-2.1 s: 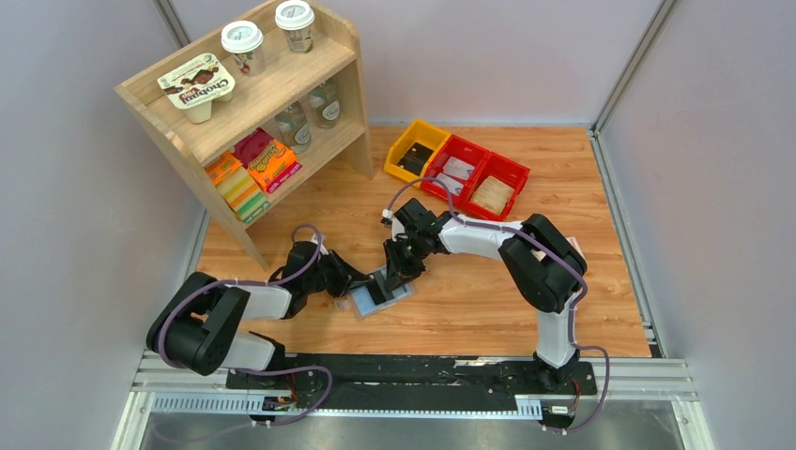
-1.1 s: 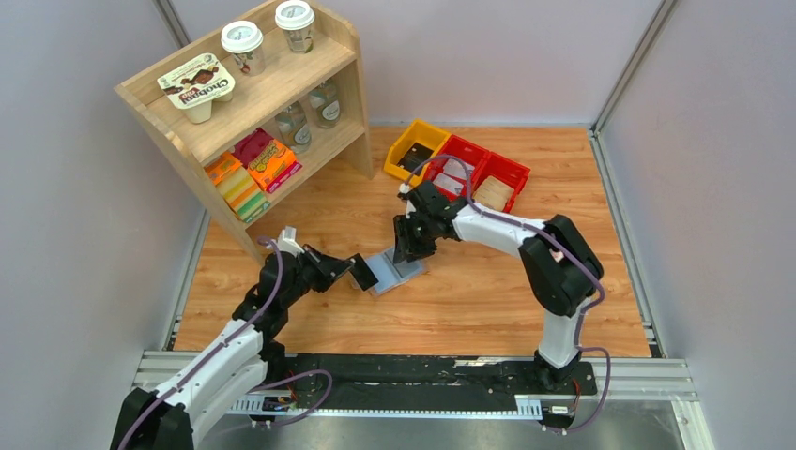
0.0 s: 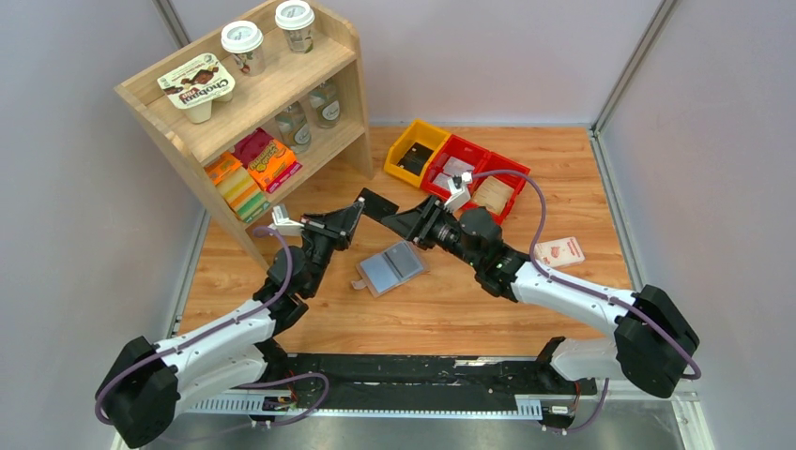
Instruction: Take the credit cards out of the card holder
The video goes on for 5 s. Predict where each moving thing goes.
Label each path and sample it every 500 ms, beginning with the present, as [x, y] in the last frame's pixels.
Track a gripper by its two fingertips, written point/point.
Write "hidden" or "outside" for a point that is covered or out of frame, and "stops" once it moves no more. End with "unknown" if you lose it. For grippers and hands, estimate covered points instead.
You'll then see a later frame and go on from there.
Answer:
black credit card: [378, 205] [379, 201] [388, 193] [411, 164] [414, 155] stops
robot's left gripper: [361, 202]/[361, 202] [363, 198]/[363, 198] [349, 221]/[351, 209] [345, 258]/[365, 252] [344, 267]/[365, 263] [342, 270]/[364, 265] [343, 271]/[364, 266] [362, 270]/[375, 266] [375, 276]/[383, 273] [371, 285]/[377, 283] [372, 285]/[376, 284]
robot's right gripper: [383, 219]/[389, 223] [383, 215]/[384, 215] [395, 204]/[395, 204] [421, 169]/[421, 169] [413, 155]/[413, 155] [407, 155]/[408, 155] [417, 152]/[429, 156] [415, 200]/[429, 200] [406, 252]/[421, 250] [402, 265]/[417, 263] [399, 260]/[417, 256]

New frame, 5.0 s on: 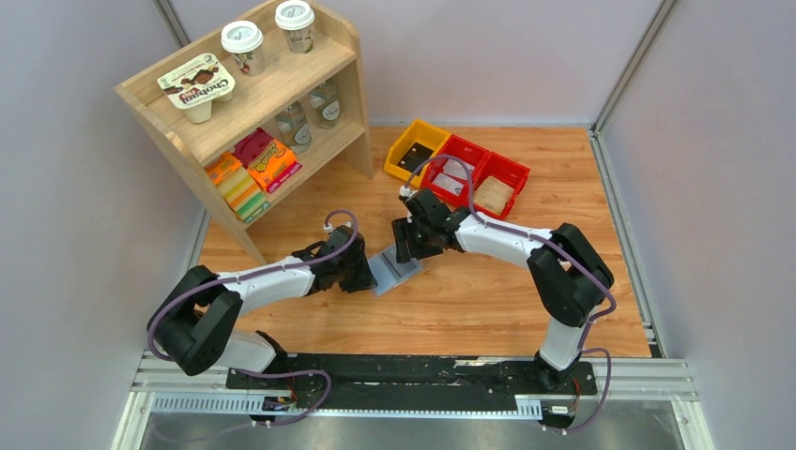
robot's left gripper: [372, 285]/[376, 284] [372, 285]/[376, 284] [372, 285]/[376, 284] [372, 285]/[376, 284] [372, 285]/[376, 284] [372, 285]/[376, 284] [360, 286]/[367, 284] [353, 282]/[361, 277] [351, 278]/[360, 273] [362, 276]/[373, 269] [377, 270]/[386, 264]
robot's right gripper: [399, 260]/[417, 255] [397, 263]/[412, 259] [397, 265]/[409, 261] [396, 261]/[411, 256] [397, 263]/[410, 258] [390, 269]/[400, 265] [374, 279]/[384, 276] [371, 283]/[383, 280] [367, 285]/[380, 281] [391, 253]/[397, 251] [401, 256]/[405, 255]

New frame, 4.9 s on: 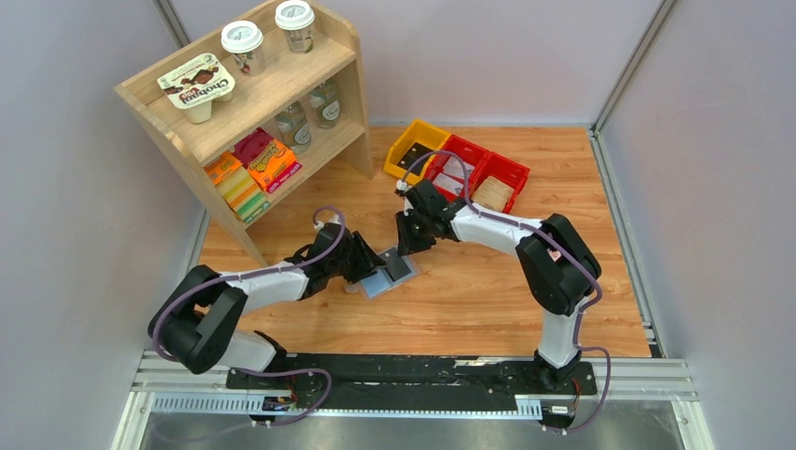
black credit card: [393, 265] [390, 265] [387, 265] [386, 265] [388, 266] [387, 268] [385, 270] [382, 271] [379, 273] [369, 276] [369, 253]
robot's left gripper: [377, 269]/[386, 263] [378, 270]/[385, 265] [377, 269]/[380, 267] [379, 265]/[379, 265] [379, 267]/[379, 267] [378, 271]/[378, 271] [371, 275]/[371, 275] [362, 272]/[368, 265] [364, 267]/[364, 267] [353, 270]/[353, 270] [348, 249]/[348, 249]

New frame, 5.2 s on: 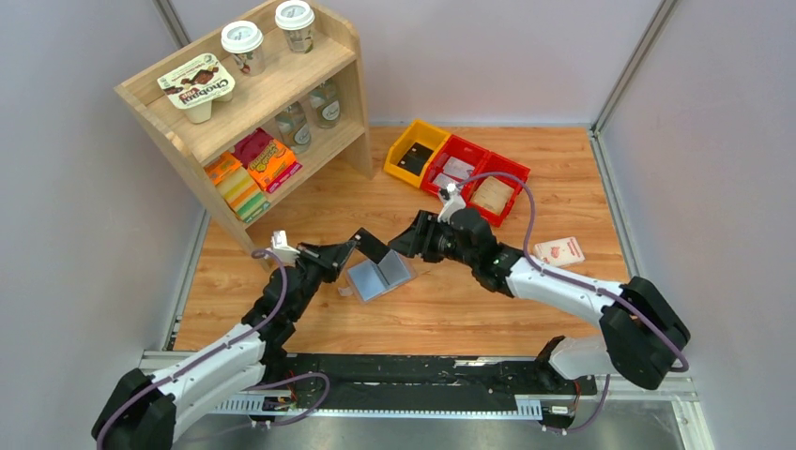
black credit card: [369, 245] [376, 231] [381, 220] [391, 201] [410, 169] [416, 158] stops
robot's left gripper: [352, 240]/[352, 240] [363, 220]/[363, 220] [364, 216]/[364, 216] [361, 222]/[361, 216] [339, 246]/[353, 236] [327, 263]/[348, 255] [329, 263]/[350, 256] [345, 263]/[364, 257] [354, 280]/[370, 275] [350, 292]/[362, 288] [351, 294]/[359, 291]
robot's right gripper: [389, 244]/[405, 246] [384, 234]/[393, 237] [383, 227]/[388, 230] [389, 223]/[389, 223] [412, 176]/[412, 176] [411, 158]/[411, 158] [409, 155]/[420, 160] [420, 145]/[436, 150] [397, 235]/[414, 233] [388, 263]/[404, 259] [386, 265]/[400, 261]

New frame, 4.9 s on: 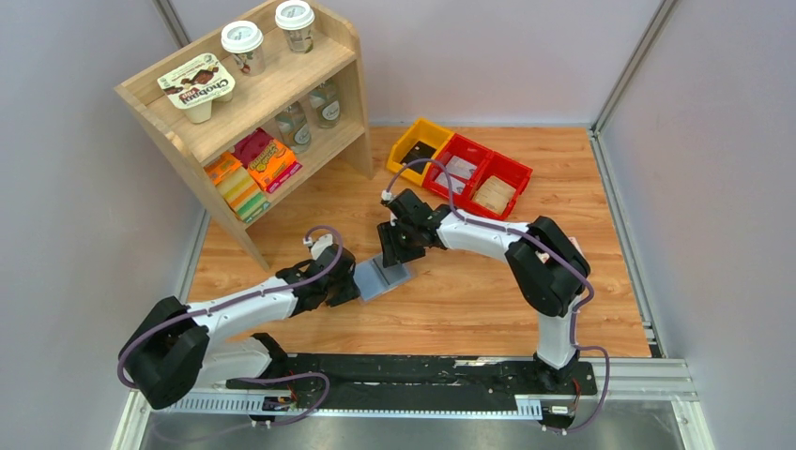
black credit card: [392, 267] [392, 267] [391, 267] [384, 269] [378, 270] [374, 271] [374, 272] [373, 272] [372, 273] [370, 275] [367, 277]
robot's left gripper: [350, 294]/[358, 291] [352, 293]/[359, 290] [352, 293]/[359, 291] [352, 293]/[358, 291] [346, 285]/[357, 280] [354, 265]/[364, 259] [356, 275]/[363, 267] [359, 277]/[365, 270] [364, 273]/[364, 273] [360, 276]/[360, 276] [353, 281]/[360, 273]
robot's right gripper: [386, 265]/[400, 261] [386, 265]/[400, 261] [386, 267]/[395, 264] [375, 271]/[384, 268] stops

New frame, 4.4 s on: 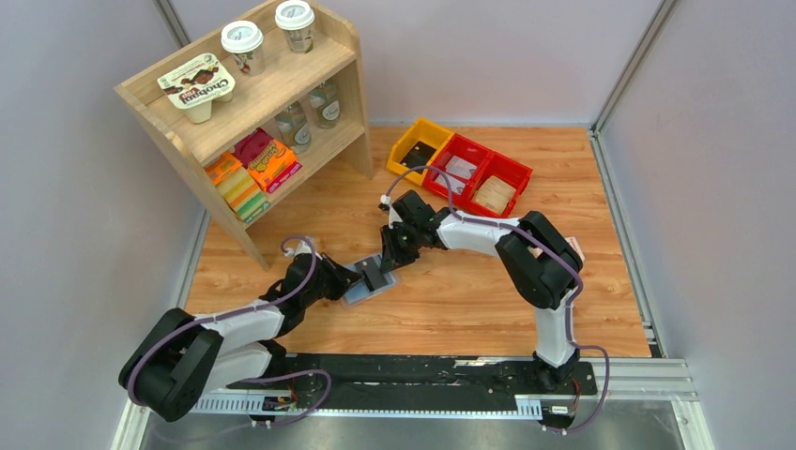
blue card holder: [367, 280] [367, 280] [367, 280] [379, 268] stops
black credit card: [371, 275] [367, 277] [364, 278] [362, 276] [366, 253] [383, 221] [390, 207] [398, 195] [405, 181] [412, 166] [417, 155]
robot's left gripper: [362, 275]/[362, 275] [353, 282]/[359, 273] [354, 275]/[354, 275] [351, 273]/[351, 273] [353, 252]/[353, 252] [373, 220]/[373, 220] [378, 211]/[378, 211] [378, 215]/[378, 212] [361, 236]/[365, 228] [338, 247]/[353, 239] [337, 253]/[353, 245]
robot's right gripper: [383, 269]/[386, 269] [383, 269]/[386, 268] [383, 268]/[385, 268] [393, 252]/[395, 251] [389, 231]/[404, 233] [389, 231]/[399, 236] [391, 222]/[394, 224] [396, 220]/[396, 220] [415, 174]/[415, 174] [417, 159]/[417, 159] [413, 157]/[416, 158]

